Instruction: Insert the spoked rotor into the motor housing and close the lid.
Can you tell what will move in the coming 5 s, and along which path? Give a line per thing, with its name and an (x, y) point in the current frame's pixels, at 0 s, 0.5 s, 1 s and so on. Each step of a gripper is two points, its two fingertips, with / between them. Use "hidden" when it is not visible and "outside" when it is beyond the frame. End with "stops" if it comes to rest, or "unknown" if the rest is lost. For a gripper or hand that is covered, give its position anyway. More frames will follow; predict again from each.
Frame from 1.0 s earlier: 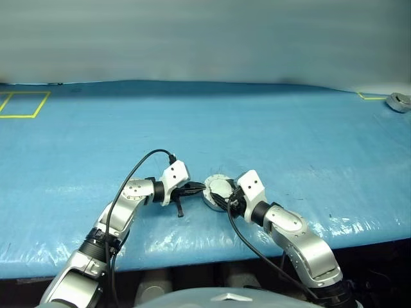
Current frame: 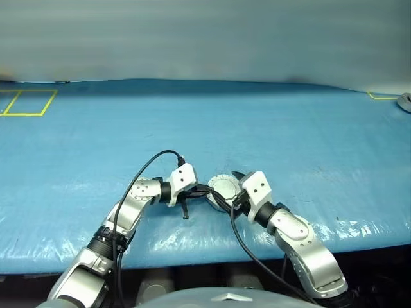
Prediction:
round silver motor housing with lid: (224, 193) (225, 193) (225, 193) (223, 189) (217, 185) (204, 171) (186, 149) (174, 142) (174, 150) (181, 152) (181, 150)
left gripper: (213, 188)/(212, 191) (213, 188)/(213, 191) (213, 189)/(213, 191) (210, 189)/(209, 191) (206, 179)/(206, 182) (189, 164)/(189, 164) (170, 158)/(172, 155) (165, 155)/(168, 148) (174, 153)/(178, 144) (183, 150)/(187, 140) (183, 146)/(187, 136)
right gripper: (210, 190)/(231, 171) (223, 196)/(232, 191) (230, 196)/(232, 200) (230, 194)/(232, 196) (226, 189)/(228, 193) (215, 172)/(217, 177) (201, 149)/(203, 154) (192, 141)/(194, 147) (191, 148)/(194, 154) (197, 149)/(199, 156) (196, 145)/(199, 152)

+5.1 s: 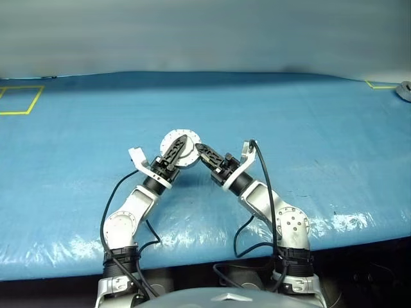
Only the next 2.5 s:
round silver motor housing with lid: (180, 149) (161, 145) (144, 146) (136, 148) stops
left gripper: (183, 145)/(186, 135) (164, 142)/(165, 132) (134, 145)/(133, 137) (108, 149)/(107, 141) (126, 141)/(136, 142) (150, 152)/(172, 156)
right gripper: (195, 144)/(198, 151) (195, 139)/(200, 150) (198, 153)/(206, 158) (198, 162)/(212, 163) (213, 160)/(231, 157) (236, 164)/(259, 160)

